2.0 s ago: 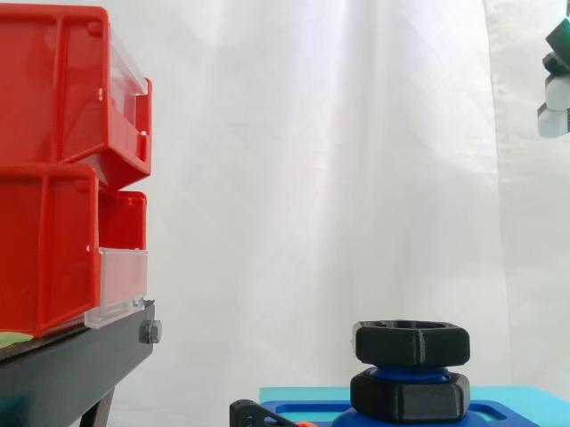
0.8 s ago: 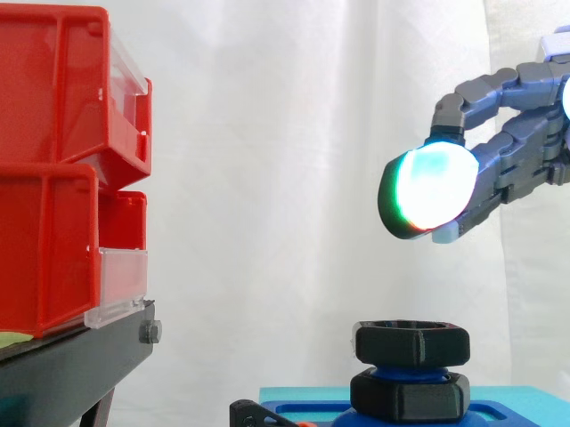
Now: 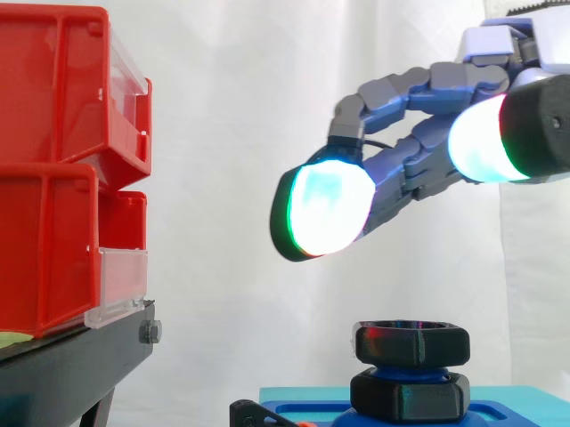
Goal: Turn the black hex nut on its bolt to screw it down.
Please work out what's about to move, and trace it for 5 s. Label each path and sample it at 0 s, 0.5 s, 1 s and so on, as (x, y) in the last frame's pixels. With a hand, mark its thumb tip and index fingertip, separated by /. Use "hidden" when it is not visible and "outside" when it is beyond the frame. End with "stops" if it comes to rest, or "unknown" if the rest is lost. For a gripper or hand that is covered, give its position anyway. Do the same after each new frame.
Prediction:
robot hand with glowing fingertips: (458, 145)/(313, 249) (416, 208)/(288, 307) (400, 244)/(299, 354) (420, 267)/(334, 369) (420, 276)/(342, 374) (424, 319)/(347, 402) (420, 310)/(339, 388) (413, 284)/(331, 367) (405, 242)/(323, 333) (397, 199)/(315, 299) (399, 177)/(309, 296)

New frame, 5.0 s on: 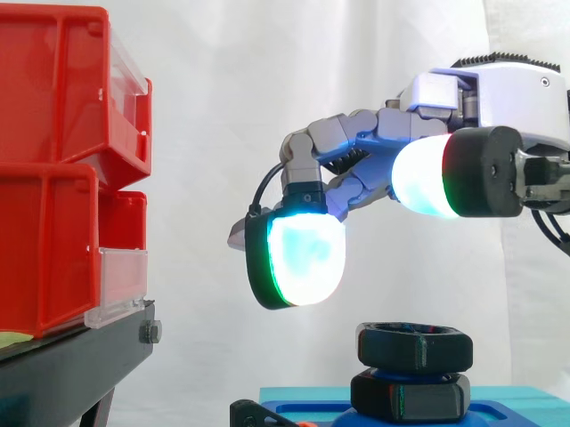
robot hand with glowing fingertips: (400, 177)/(308, 298) (398, 244)/(306, 366) (400, 268)/(342, 384) (413, 276)/(341, 385) (414, 275)/(337, 366) (411, 249)/(348, 339) (398, 204)/(327, 301) (416, 217)/(316, 339) (419, 233)/(326, 347) (421, 250)/(337, 356) (407, 257)/(350, 344)

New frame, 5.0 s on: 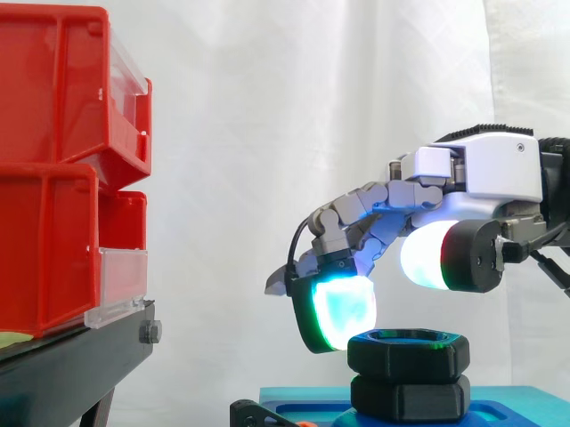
robot hand with glowing fingertips: (407, 257)/(350, 344) (391, 197)/(322, 303) (385, 232)/(302, 359) (403, 274)/(326, 406) (418, 290)/(347, 416) (415, 292)/(341, 402) (414, 284)/(333, 383) (409, 265)/(328, 361) (395, 238)/(309, 339) (393, 276)/(308, 383) (411, 305)/(334, 418)

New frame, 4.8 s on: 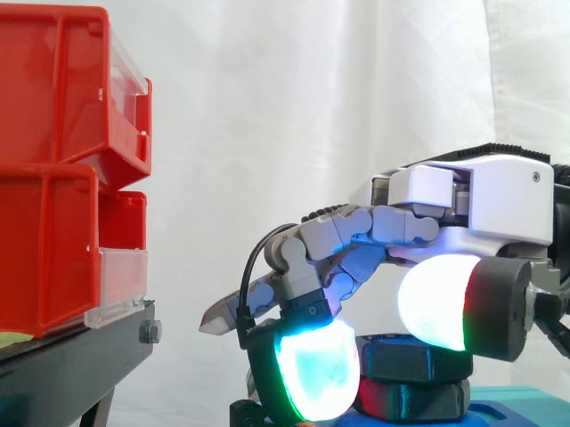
robot hand with glowing fingertips: (406, 301)/(329, 413) (419, 311)/(342, 425) (423, 315)/(338, 421) (438, 319)/(329, 406) (452, 324)/(321, 391) (454, 341)/(320, 389) (452, 362)/(321, 391) (451, 383)/(322, 392) (449, 378)/(322, 393) (448, 300)/(299, 344) (497, 233)/(323, 294)

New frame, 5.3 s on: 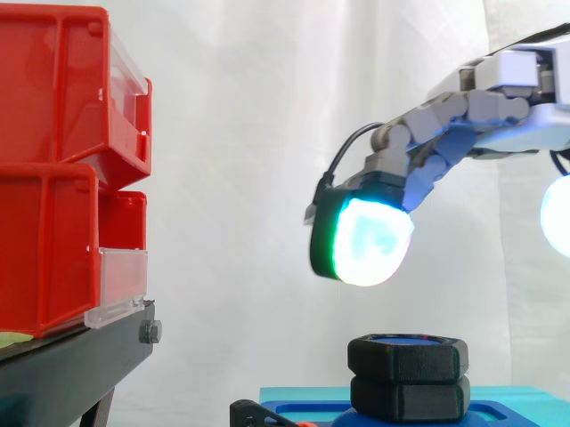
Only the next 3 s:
robot hand with glowing fingertips: (547, 215)/(362, 278) (563, 224)/(413, 269) (568, 254)/(485, 316) (568, 219)/(484, 298) (568, 186)/(474, 274) stops

